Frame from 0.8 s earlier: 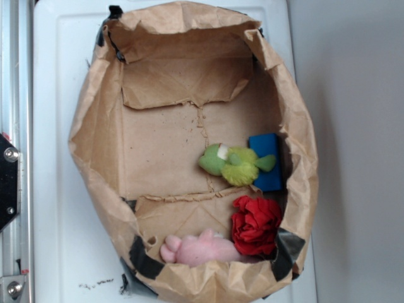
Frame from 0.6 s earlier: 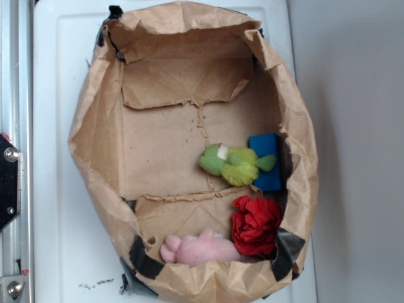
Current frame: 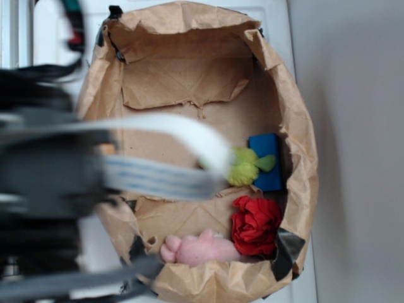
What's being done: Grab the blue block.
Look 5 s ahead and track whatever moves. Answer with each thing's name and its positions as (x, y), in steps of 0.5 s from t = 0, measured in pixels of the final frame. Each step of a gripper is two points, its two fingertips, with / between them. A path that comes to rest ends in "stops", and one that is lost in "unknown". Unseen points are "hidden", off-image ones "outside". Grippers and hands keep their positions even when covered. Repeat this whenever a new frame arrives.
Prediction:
green plush toy: (235, 164) (235, 164) (235, 164) (235, 164) (235, 164) (235, 164) (235, 164) (234, 163) (232, 162) (230, 157) (229, 154)
black robot gripper: (16, 243)/(16, 164) (162, 206)/(158, 127) (190, 188)/(186, 118) (191, 179)/(189, 117) (196, 179)/(196, 118) (210, 184)/(223, 124) (229, 191)/(258, 133) (237, 193)/(272, 137) (238, 189)/(277, 139) (236, 189)/(282, 142) (236, 189)/(284, 141)

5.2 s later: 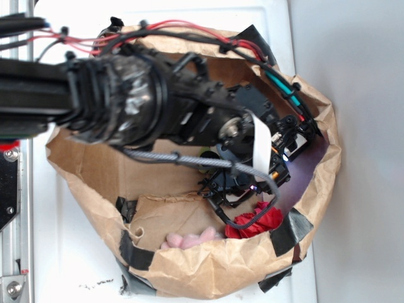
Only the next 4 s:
blue block: hidden (251, 142) (251, 142) (251, 142) hidden hidden hidden (199, 86) (180, 106)
green plush toy: (229, 153) (204, 123) (204, 122) (204, 122) (204, 122) (203, 122) (198, 121) (189, 121) hidden
black robot gripper: (236, 188)/(284, 140) (226, 175)/(268, 126) (227, 171)/(268, 124) (228, 168)/(268, 125) (233, 165)/(268, 128) (235, 163)/(266, 129) (227, 145)/(250, 104) (220, 115)/(228, 66) (218, 139)/(218, 79)

